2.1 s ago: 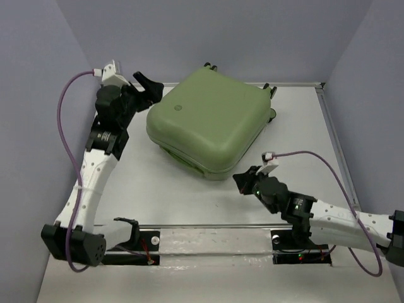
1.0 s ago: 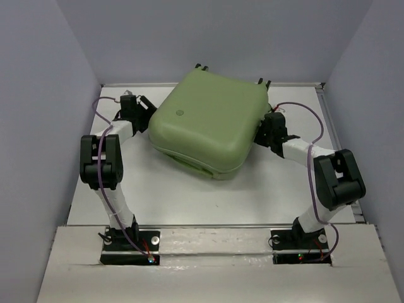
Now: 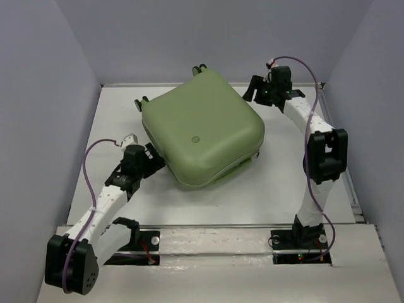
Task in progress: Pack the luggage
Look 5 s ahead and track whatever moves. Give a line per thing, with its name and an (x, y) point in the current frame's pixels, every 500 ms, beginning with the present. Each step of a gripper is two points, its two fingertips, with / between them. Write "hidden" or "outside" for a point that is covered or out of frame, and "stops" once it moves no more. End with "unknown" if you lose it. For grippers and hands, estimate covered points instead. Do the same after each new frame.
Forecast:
green hard-shell suitcase: (202, 129) (208, 124) (208, 124) (208, 124) (207, 123) (206, 124) (206, 126) (205, 125) (193, 121) (190, 120) (190, 120)
robot's left gripper: (147, 168)/(163, 159) (145, 130)/(160, 122) (139, 109)/(152, 97) (149, 109)/(157, 98) (152, 101)/(156, 92) (148, 75)/(153, 66) (144, 102)/(149, 93) (136, 106)/(146, 92) (118, 124)/(130, 111) (139, 161)/(143, 156) (156, 164)/(159, 161)
robot's right gripper: (242, 97)/(254, 100) (263, 127)/(263, 127) (253, 152)/(260, 151) (251, 157)/(258, 155) (250, 158)/(259, 156) (248, 160)/(257, 158) (253, 162)/(254, 162) (241, 163)/(248, 164) (227, 160)/(229, 161) (249, 147)/(253, 147) (249, 141)/(256, 139)

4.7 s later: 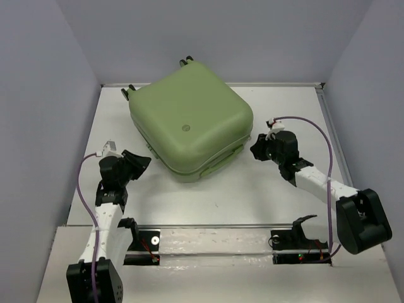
green hard-shell suitcase: (190, 120) (190, 120) (190, 120) (189, 119) (189, 119) (189, 118) (195, 116) (199, 115) (205, 117) stops
robot's left gripper: (146, 162)/(149, 158) (157, 165)/(160, 163) (159, 167)/(162, 164) (160, 167)/(163, 165) (161, 166)/(164, 164) (166, 164)/(169, 162) (180, 162)/(183, 160) (185, 161)/(188, 159) (183, 161)/(201, 158) (139, 114)/(155, 105) (142, 107)/(154, 94)
robot's right gripper: (250, 148)/(254, 147) (249, 138)/(256, 134) (243, 141)/(250, 136) (242, 141)/(248, 136) (245, 136)/(245, 136) (239, 142)/(239, 142) (212, 173)/(212, 173) (197, 175)/(197, 175) (211, 177)/(211, 177) (216, 200)/(226, 194) (217, 201)/(226, 195)

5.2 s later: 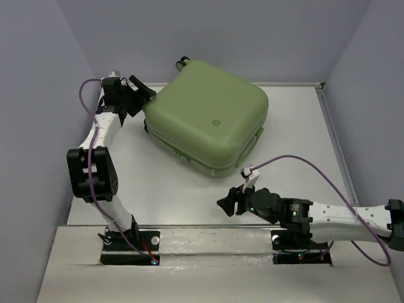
green hard-shell suitcase: (207, 117) (208, 117) (207, 121) (205, 120) (206, 120) (206, 119) (211, 119) (222, 121) (225, 122) (224, 123) (211, 119)
robot's left gripper: (144, 105)/(155, 93) (147, 101)/(153, 93) (147, 121)/(154, 113) (143, 138)/(152, 131) (150, 139)/(158, 133) (151, 140)/(159, 134) (152, 140)/(161, 134) (173, 146)/(182, 141) (169, 148)/(178, 143) (176, 152)/(185, 149) (190, 158)/(199, 158)
robot's right gripper: (217, 201)/(227, 195) (240, 178)/(245, 177) (252, 150)/(252, 150) (259, 134)/(267, 135) (247, 163)/(254, 162) (247, 157)/(253, 155) (245, 155)/(245, 155) (197, 175)/(197, 175) (171, 184)/(179, 177) (236, 161)/(253, 162) (248, 142)/(262, 143)

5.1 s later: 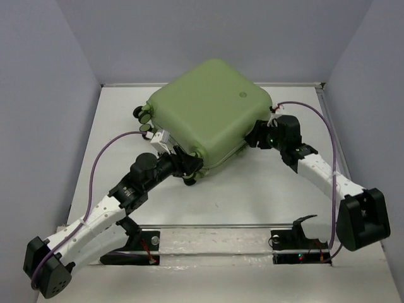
green hard-shell suitcase: (207, 118) (189, 112) (191, 112) (191, 111) (193, 111) (203, 112) (212, 116) (214, 116) (216, 116) (219, 111) (222, 110)
robot's left gripper: (193, 159)/(202, 160) (214, 154)/(223, 154) (220, 152)/(230, 152) (220, 152)/(230, 152) (226, 150)/(236, 149) (249, 134)/(259, 132) (252, 135)/(269, 139) (173, 148)/(192, 149) (187, 153)/(195, 153) (202, 154)/(211, 154) (208, 154)/(218, 154)
robot's right gripper: (244, 137)/(254, 137) (236, 138)/(238, 136) (227, 164)/(233, 160) (226, 155)/(230, 153) (227, 156)/(227, 156) (223, 153)/(223, 153) (213, 164)/(213, 164) (215, 163)/(215, 163) (213, 164)/(213, 164) (202, 165)/(202, 165) (188, 181)/(188, 181)

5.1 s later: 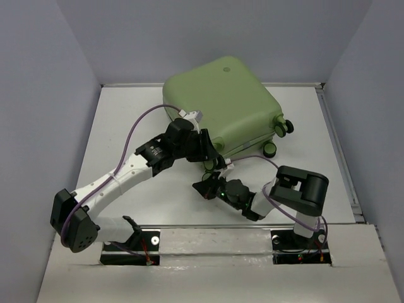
robot's left gripper: (209, 155)/(219, 154) (220, 144)/(220, 144) (206, 164)/(219, 165) (220, 173)/(231, 175) (227, 170)/(230, 169) (227, 168)/(231, 168) (227, 166)/(230, 166) (230, 162)/(234, 162) (235, 163)/(239, 162) (235, 163)/(239, 163) (233, 160)/(236, 159)
robot's right gripper: (192, 185)/(192, 185) (211, 173)/(217, 171) (222, 174)/(231, 171) (222, 170)/(231, 166) (223, 169)/(232, 165) (221, 163)/(226, 161) (219, 164)/(219, 164) (212, 163)/(212, 163) (219, 166)/(224, 164) (224, 165)/(233, 162) (223, 161)/(229, 159)

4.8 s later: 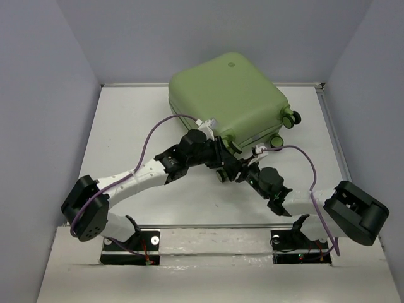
green hard-shell suitcase: (228, 105) (228, 105) (226, 102) (226, 102) (226, 102) (228, 102) (226, 102) (217, 106) (216, 108) stops
robot's left gripper: (234, 160)/(237, 160) (231, 159)/(235, 159) (242, 148)/(242, 148) (218, 151)/(231, 152) (220, 150)/(226, 151) (223, 147)/(228, 147) (229, 150)/(233, 150) (229, 129)/(235, 130) (175, 159)/(183, 157) (172, 171)/(180, 169) (175, 170)/(182, 168)
robot's right gripper: (223, 162)/(230, 160) (225, 154)/(228, 153) (223, 151)/(225, 151) (218, 151)/(225, 149) (221, 148)/(221, 148) (232, 148)/(232, 148) (219, 153)/(219, 153) (197, 158)/(197, 158) (206, 160)/(219, 152) (177, 159)/(197, 148) (183, 158)/(201, 148)

